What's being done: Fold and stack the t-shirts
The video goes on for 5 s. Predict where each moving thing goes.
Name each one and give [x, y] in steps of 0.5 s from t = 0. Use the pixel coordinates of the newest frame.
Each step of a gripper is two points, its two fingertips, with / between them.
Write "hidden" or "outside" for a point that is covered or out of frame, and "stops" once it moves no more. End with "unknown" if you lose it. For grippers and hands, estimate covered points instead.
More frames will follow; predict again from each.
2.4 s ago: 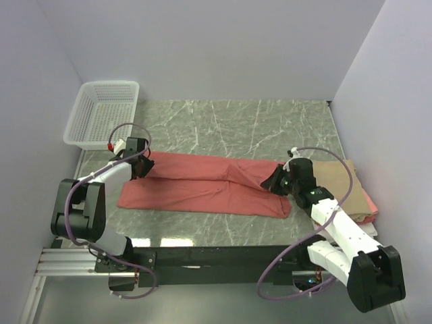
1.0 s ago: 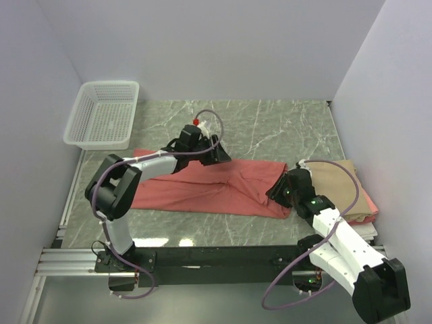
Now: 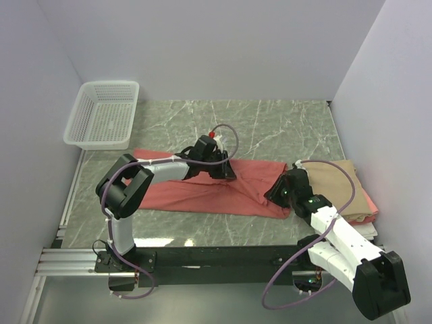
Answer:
robot's left gripper: [233, 178]/[236, 177] [229, 173]/[235, 172] [228, 174]/[235, 174] [232, 177]/[234, 176] [228, 181]/[228, 181] [223, 191]/[224, 191] [218, 186]/[221, 186] [229, 185]/[229, 185] [225, 193]/[225, 193] [227, 189]/[227, 189] [231, 190]/[231, 190]
robot's right gripper: [265, 195]/[269, 197] [264, 196]/[268, 198] [265, 198]/[266, 198] [266, 198]/[266, 198] [268, 198]/[268, 198] [266, 203]/[267, 203] [267, 202]/[270, 203] [261, 194]/[263, 195] [264, 209]/[266, 210] [263, 195]/[265, 195] [252, 201]/[254, 202]

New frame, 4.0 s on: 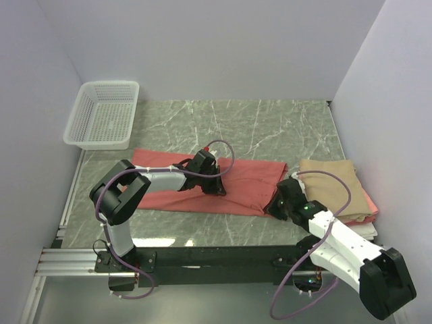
robot's left gripper: [225, 193]/[225, 193] [227, 189]/[227, 189] [231, 190]/[231, 190] [228, 195]/[228, 195] [222, 187]/[224, 187] [183, 192]/[187, 191] [179, 191]/[182, 190] [179, 192]/[182, 191] [190, 197]/[193, 196] [218, 201]/[222, 200] [205, 188]/[210, 186]
robot's right gripper: [264, 209]/[266, 210] [263, 195]/[265, 195] [252, 201]/[254, 202] [257, 207]/[258, 208] [261, 202]/[263, 203] [247, 186]/[258, 190] [246, 173]/[250, 175] [247, 177]/[251, 179] [240, 163]/[245, 164] [230, 142]/[235, 142] [242, 127]/[250, 129]

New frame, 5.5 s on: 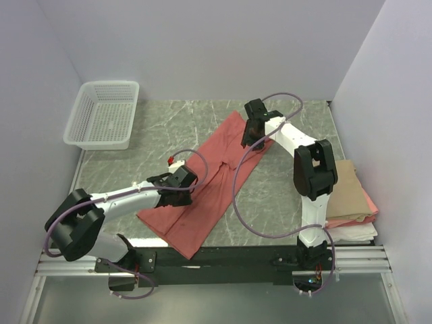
red t-shirt: [208, 186] [209, 186] [226, 185] [231, 185] [231, 185] [231, 185] [231, 185] [221, 176] [216, 170] stops
robot's left gripper: [184, 201]/[189, 201] [190, 206]/[193, 206] [217, 210]/[220, 210] [227, 186]/[233, 185] [206, 122]/[214, 120] [209, 129]/[218, 128] [214, 129]/[214, 129] [194, 125]/[194, 125] [177, 121]/[183, 118] [185, 103]/[185, 103] [195, 127]/[195, 127]
robot's right gripper: [245, 147]/[253, 149] [247, 147]/[254, 149] [245, 135]/[253, 136] [243, 132]/[252, 133] [254, 119]/[263, 122] [256, 128]/[265, 131] [256, 130]/[264, 133] [252, 130]/[261, 134] [237, 147]/[245, 149] [232, 151]/[240, 152] [220, 163]/[228, 163]

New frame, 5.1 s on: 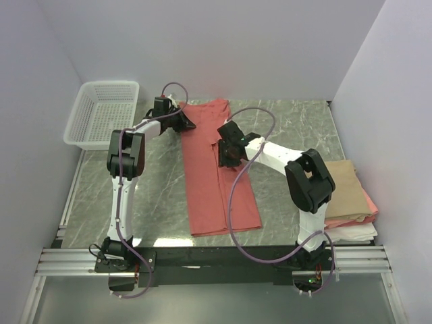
robot's right gripper: [220, 166]/[226, 166] [222, 171]/[224, 171] [223, 172]/[223, 172] [222, 174]/[222, 174] [220, 174]/[220, 174] [222, 178]/[225, 178] [228, 205]/[232, 204] [227, 211]/[231, 211] [231, 212]/[231, 212] [229, 211]/[229, 211] [226, 214]/[226, 214]

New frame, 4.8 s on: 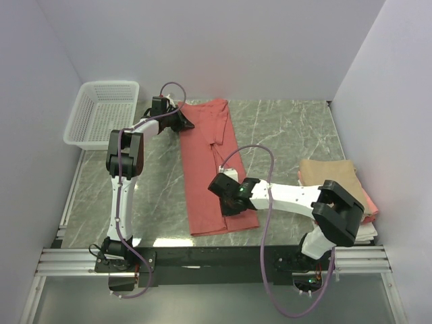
robot's left gripper: [193, 127]/[193, 127] [193, 127]/[193, 127] [193, 127]/[195, 125] [184, 116]/[189, 112] [190, 133]/[190, 132] [193, 190]/[193, 190] [195, 217]/[195, 217] [195, 229]/[195, 229] [187, 234]/[187, 234] [182, 228]/[186, 227] [174, 236]/[181, 234]
robot's right gripper: [226, 213]/[226, 213] [224, 215]/[224, 215] [220, 212]/[223, 212] [236, 190]/[239, 190] [243, 206]/[246, 207] [247, 215]/[250, 215] [247, 215]/[250, 216] [245, 219]/[247, 219] [238, 227]/[240, 227] [245, 227]/[250, 228] [246, 230]/[253, 232]

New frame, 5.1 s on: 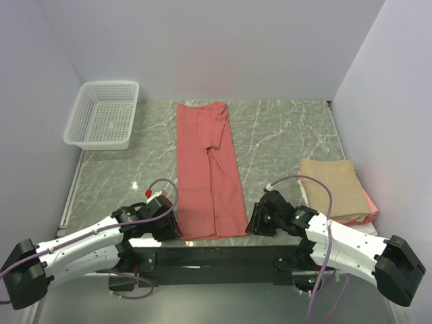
red t-shirt: [209, 173] [209, 173] [209, 167] [207, 152] [207, 148] [207, 145] stops
robot's left gripper: [174, 237]/[181, 234] [178, 237]/[182, 235] [184, 217]/[184, 217] [187, 172]/[187, 172] [184, 160]/[184, 160] [184, 148]/[184, 148] [182, 146]/[182, 146] [174, 145]/[179, 140] [197, 142]/[197, 142] [197, 143]/[197, 143] [193, 142]/[193, 142]
robot's right gripper: [246, 230]/[253, 232] [243, 230]/[248, 231] [244, 221]/[244, 221] [228, 176]/[228, 176] [229, 155]/[229, 155] [232, 148]/[232, 148] [232, 144]/[232, 144] [237, 135]/[242, 138] [221, 139]/[222, 139] [214, 140]/[214, 140] [218, 138]/[218, 138]

